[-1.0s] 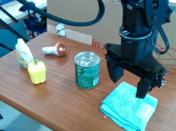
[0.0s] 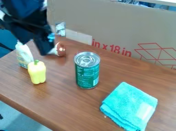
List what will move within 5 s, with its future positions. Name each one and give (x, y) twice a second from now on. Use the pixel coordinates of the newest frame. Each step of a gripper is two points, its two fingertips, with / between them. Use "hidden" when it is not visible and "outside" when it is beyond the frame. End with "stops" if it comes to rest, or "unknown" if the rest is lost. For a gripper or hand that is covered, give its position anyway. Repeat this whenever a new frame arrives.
yellow toy bell pepper: (37, 72) (37, 72) (37, 72) (37, 72) (37, 72) (38, 72) (39, 72) (43, 71) (48, 70) (62, 71) (103, 84)
black robot gripper: (24, 44)/(43, 55) (23, 50)/(41, 58) (22, 55)/(39, 62) (22, 61)/(37, 65) (18, 65)/(34, 69) (24, 65)/(38, 69) (29, 64)/(41, 68) (34, 64)/(44, 67) (40, 62)/(47, 64) (55, 63)/(60, 64) (99, 74)/(104, 76)

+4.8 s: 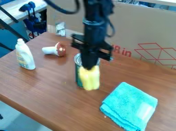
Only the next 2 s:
yellow toy bell pepper: (89, 77) (123, 94) (147, 106) (156, 112) (166, 118)
black robot gripper: (86, 68)/(90, 69) (120, 84)/(125, 86) (145, 96)/(150, 100) (155, 102)/(161, 107) (166, 108)/(172, 113)

